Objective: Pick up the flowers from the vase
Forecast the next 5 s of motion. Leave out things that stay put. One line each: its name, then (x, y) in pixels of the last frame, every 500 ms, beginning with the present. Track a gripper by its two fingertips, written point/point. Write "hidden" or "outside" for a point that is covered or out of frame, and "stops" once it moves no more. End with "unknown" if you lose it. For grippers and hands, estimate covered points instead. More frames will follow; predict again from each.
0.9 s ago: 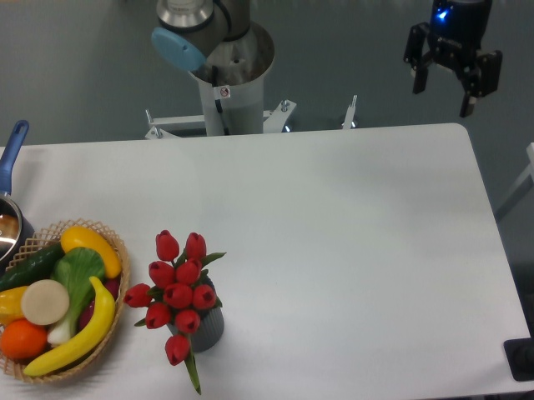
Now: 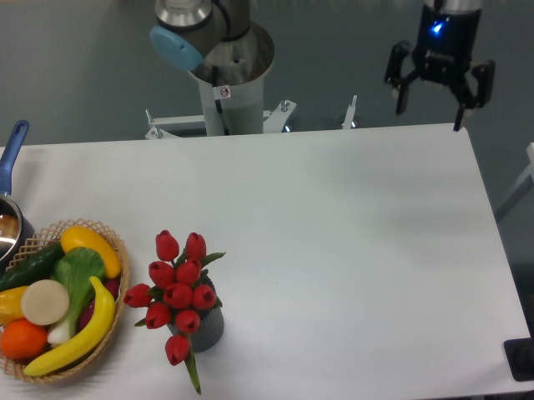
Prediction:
gripper: (455, 125)/(402, 109) (429, 165)/(370, 159) (361, 206)/(308, 191) (322, 235)/(272, 213) (281, 257)/(237, 226) (245, 270)/(207, 234) (242, 294)/(203, 255) (225, 304)/(189, 264) (209, 307)/(175, 266) (204, 318)/(171, 275) (200, 319)/(168, 276)

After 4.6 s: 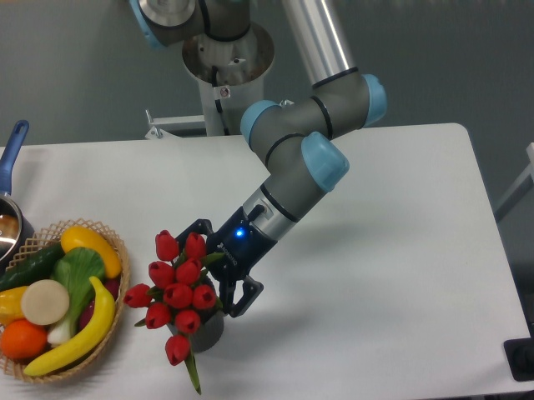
bouquet of red tulips: (178, 298) (177, 297) (177, 295) (176, 293) (174, 289) (178, 284) (193, 269) (212, 255) (283, 243) (368, 229) (435, 218)
gripper: (203, 319)/(171, 276) (196, 317)/(168, 279) (186, 307)/(174, 291) (185, 301)/(173, 287) (181, 299)/(169, 285) (178, 297)/(164, 282) (194, 283)/(178, 268) (208, 272)/(189, 258) (251, 267)/(231, 253) (374, 248)/(352, 238) (418, 240)/(396, 232)

